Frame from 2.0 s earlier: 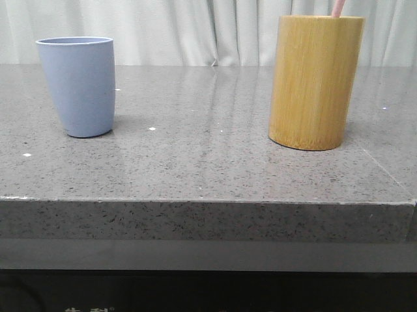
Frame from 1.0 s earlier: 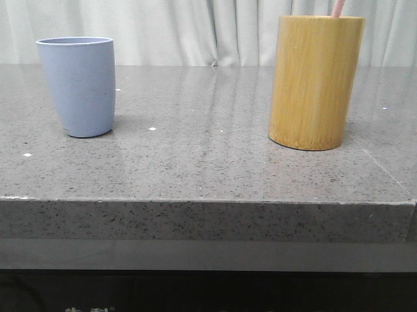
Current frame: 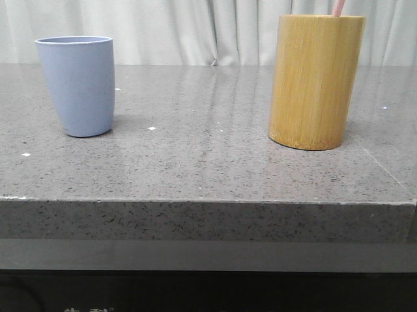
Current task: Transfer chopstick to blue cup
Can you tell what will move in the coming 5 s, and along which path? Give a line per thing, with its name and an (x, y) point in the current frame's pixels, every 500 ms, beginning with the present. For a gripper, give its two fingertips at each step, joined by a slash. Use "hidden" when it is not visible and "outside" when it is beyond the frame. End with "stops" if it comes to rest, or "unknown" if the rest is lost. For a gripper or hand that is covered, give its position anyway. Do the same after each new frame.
blue cup: (79, 87) (79, 87) (79, 87) (79, 87) (79, 87) (79, 87) (78, 87) (56, 56) (76, 27) (145, 43) (207, 70)
black gripper: outside outside outside outside outside outside (44, 67)/(59, 65) (30, 57)/(44, 55) outside outside (177, 53)/(190, 47)

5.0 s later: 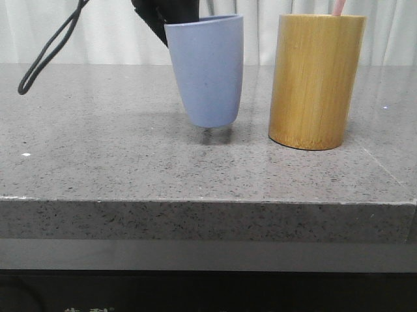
blue cup: (207, 70) (211, 84) (212, 90) stops
pink chopstick: (330, 33) (330, 33) (330, 33) (330, 33) (330, 33) (330, 33) (330, 33) (327, 32) (314, 32) (307, 25) (300, 11)
black gripper: (177, 53)/(190, 47) (183, 54)/(200, 46) outside outside outside outside outside outside outside outside outside

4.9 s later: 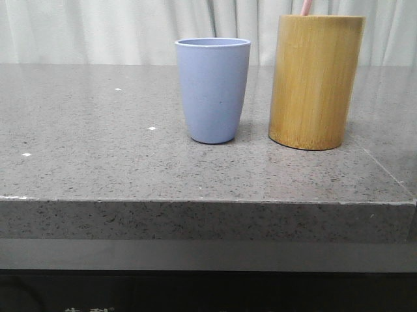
pink chopstick: (304, 13) (284, 4) hidden (230, 14) (221, 25) (189, 33) (178, 34) stops
bamboo holder: (315, 83) (305, 83) stops

